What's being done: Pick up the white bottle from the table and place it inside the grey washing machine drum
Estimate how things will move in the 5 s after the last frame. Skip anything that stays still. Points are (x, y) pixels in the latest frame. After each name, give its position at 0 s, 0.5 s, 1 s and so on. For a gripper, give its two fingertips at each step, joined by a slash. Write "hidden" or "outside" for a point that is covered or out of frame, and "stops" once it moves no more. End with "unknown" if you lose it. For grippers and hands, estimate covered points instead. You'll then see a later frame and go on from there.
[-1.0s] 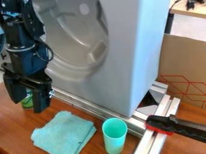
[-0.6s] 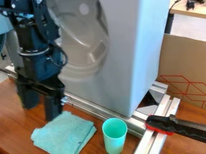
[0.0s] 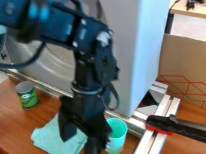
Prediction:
white bottle: hidden hidden hidden hidden hidden (67, 115) (52, 64) (56, 44) (57, 51) (67, 52) (70, 52)
black robot gripper: (68, 140)/(91, 153) (72, 152)/(97, 153) (72, 153)/(95, 153) (73, 153)/(93, 153) (74, 153)/(86, 153) (53, 111)/(68, 113) (37, 57)/(52, 61) (43, 37)/(55, 41) (47, 44)/(58, 49) (57, 44)/(69, 50) (52, 50)/(67, 57)

